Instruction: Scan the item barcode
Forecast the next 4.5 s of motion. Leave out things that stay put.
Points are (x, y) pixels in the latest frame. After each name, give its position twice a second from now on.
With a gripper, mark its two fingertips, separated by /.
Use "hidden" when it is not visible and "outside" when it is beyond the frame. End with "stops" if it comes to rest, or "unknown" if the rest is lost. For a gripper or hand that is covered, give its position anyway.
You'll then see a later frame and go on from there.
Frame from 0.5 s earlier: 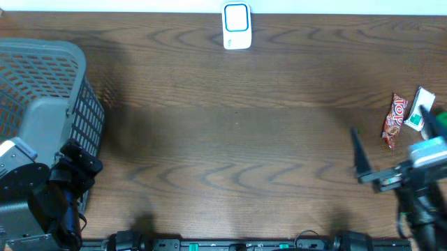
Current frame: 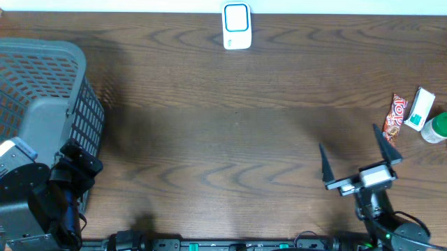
robot's left gripper: (34, 175)/(73, 142) (34, 175)/(73, 142) (34, 175)/(73, 142) (34, 175)/(73, 142) (38, 169)/(76, 136) (87, 134)/(125, 125) (110, 141)/(146, 137) (112, 146)/(148, 141) stops
robot's right gripper: (320, 143)/(367, 125) (335, 134)/(374, 133) (333, 139)/(368, 144) stops

